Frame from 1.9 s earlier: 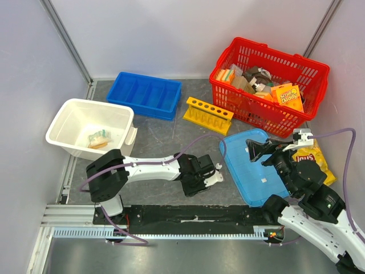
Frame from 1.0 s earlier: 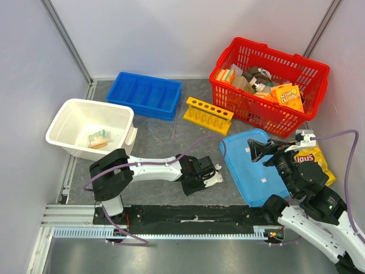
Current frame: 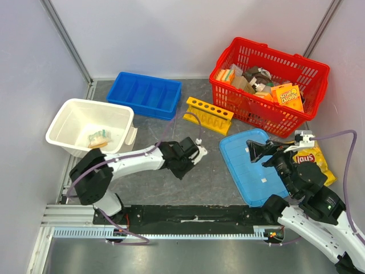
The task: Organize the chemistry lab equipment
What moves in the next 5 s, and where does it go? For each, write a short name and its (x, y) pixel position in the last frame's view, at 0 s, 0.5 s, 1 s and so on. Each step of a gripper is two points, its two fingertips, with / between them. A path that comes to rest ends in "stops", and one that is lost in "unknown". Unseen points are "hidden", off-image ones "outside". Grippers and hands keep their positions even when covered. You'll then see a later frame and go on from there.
small clear glass tube: hidden (172, 132) (166, 103) (156, 98) stops
robot's left gripper: (182, 175)/(182, 175) (172, 123)/(172, 123) (163, 96)/(163, 96) (152, 93)/(152, 93) (153, 96)/(153, 96) (152, 96)/(152, 97) (152, 93)/(156, 95) (161, 96)/(165, 97) (166, 141)/(170, 143) (161, 150)/(166, 151) (161, 154)/(165, 155)
robot's right gripper: (247, 140)/(264, 139) (233, 143)/(250, 142) (227, 143)/(244, 141) (224, 142)/(241, 140) (222, 141)/(239, 140) (221, 141)/(238, 139) (223, 140)/(240, 139) (223, 141)/(240, 139) (228, 144)/(245, 141) (229, 147)/(246, 144) (229, 147)/(246, 144)

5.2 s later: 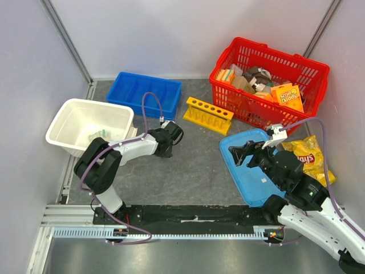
small clear glass vial: (170, 155) (170, 156) (169, 156) (169, 141) hidden hidden hidden hidden hidden (160, 94) (160, 94)
robot's left gripper: (162, 154)/(165, 154) (165, 154)/(165, 154) (165, 158)/(165, 158) (167, 138)/(167, 138) (158, 103)/(158, 103) (157, 91)/(157, 91) (156, 97)/(156, 97) (155, 95)/(157, 96) (162, 82)/(165, 83) (166, 105)/(170, 106) (168, 134)/(172, 136)
robot's right gripper: (229, 147)/(246, 144) (229, 147)/(246, 144) (229, 147)/(246, 144) (229, 147)/(246, 144) (227, 146)/(244, 143) (224, 142)/(242, 139) (219, 140)/(237, 137) (219, 140)/(236, 138) (217, 145)/(232, 143) (213, 156)/(225, 155) (212, 164)/(223, 164)

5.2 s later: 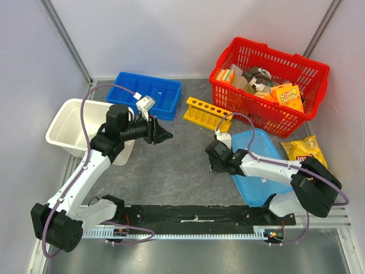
clear glass test tube: (212, 178) (212, 178) (211, 178) (210, 177) (209, 177) (207, 173) (204, 167) (200, 157) (198, 139) (191, 131) (189, 132)
robot's left gripper: (168, 132)/(172, 135) (169, 134)/(173, 136) (171, 152)/(175, 153) (177, 158)/(180, 158) (177, 157)/(180, 157) (177, 159)/(180, 159) (189, 165)/(193, 166) (200, 163)/(202, 165) (198, 153)/(199, 154) (188, 144)/(189, 146) (187, 143)/(188, 145)
robot's right gripper: (212, 167)/(222, 166) (212, 166)/(219, 166) (212, 164)/(215, 163) (209, 159)/(214, 159) (209, 164)/(214, 164) (209, 160)/(211, 161) (203, 144)/(205, 144) (201, 137)/(203, 137) (202, 128)/(211, 128) (195, 120)/(204, 116) (190, 126)/(196, 123)

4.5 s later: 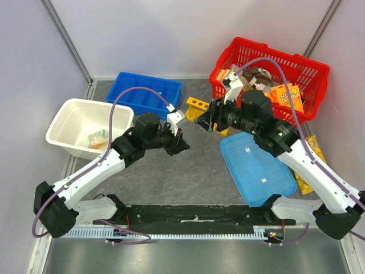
clear glass test tube: (191, 131) (189, 132) (188, 132) (191, 126) (195, 114) (196, 103) (194, 99) (193, 102) (192, 108) stops
robot's left gripper: (188, 144)/(189, 146) (187, 143)/(188, 145) (186, 143)/(188, 144) (183, 138)/(189, 145) (172, 136)/(183, 146) (156, 137)/(168, 148) (153, 136)/(166, 146) (152, 136)/(166, 146) (162, 143)/(173, 147) (182, 153)/(190, 155) (184, 157)/(191, 159)
robot's right gripper: (195, 120)/(204, 117) (190, 126)/(196, 123) (189, 123)/(193, 121) (191, 120)/(193, 120) (200, 101)/(203, 100) (200, 88)/(203, 88) (199, 86)/(202, 85) (198, 85)/(201, 84) (204, 110)/(210, 109) (221, 119)/(228, 118) (225, 121)/(232, 120)

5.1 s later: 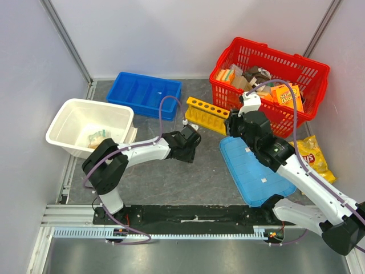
clear glass test tube: (197, 142) hidden hidden (188, 149) (190, 148) (190, 148) (190, 148) (195, 135) (203, 109) (204, 98) (203, 100)
robot's left gripper: (185, 158)/(191, 159) (186, 160)/(188, 161) (182, 165)/(183, 165) (182, 162)/(183, 162) (185, 161)/(186, 161) (185, 160)/(186, 161) (185, 161)/(185, 161) (177, 156)/(188, 161) (162, 137)/(175, 143) (146, 135)/(161, 141) (145, 135)/(160, 141)
robot's right gripper: (225, 121)/(232, 120) (224, 122)/(231, 122) (208, 133)/(216, 132) (195, 134)/(203, 134) (191, 135)/(197, 136) (191, 135)/(195, 136) (192, 135)/(193, 135) (196, 125)/(198, 125) (207, 94)/(209, 93) (205, 80)/(207, 80) (204, 83)/(207, 82)

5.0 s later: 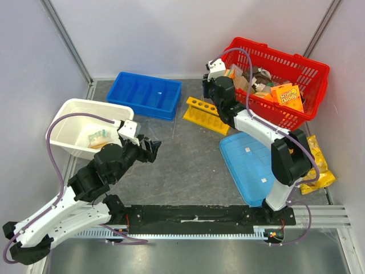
clear glass test tube: (203, 100) (201, 102) (200, 105) stops
clear glass test tube: (174, 129) (174, 129) (174, 129) (174, 129) (174, 129) (174, 129) (174, 129) (174, 129) hidden hidden (178, 138)
robot's left gripper: (145, 135)/(160, 141) (144, 135)/(160, 141) (144, 135)/(160, 141) (144, 135)/(160, 141) (147, 136)/(163, 142) (159, 127)/(171, 130) (170, 129)/(179, 131) (171, 132)/(179, 133) (174, 134)/(178, 135) (175, 138)/(177, 138) (172, 155)/(174, 155)
robot's right gripper: (204, 82)/(207, 82) (201, 86)/(203, 85) (200, 89)/(203, 88) (199, 91)/(203, 90) (198, 84)/(206, 81) (217, 89)/(227, 87) (229, 106)/(239, 104) (232, 107)/(243, 106) (233, 107)/(243, 105) (233, 108)/(244, 106) (225, 122)/(235, 121)

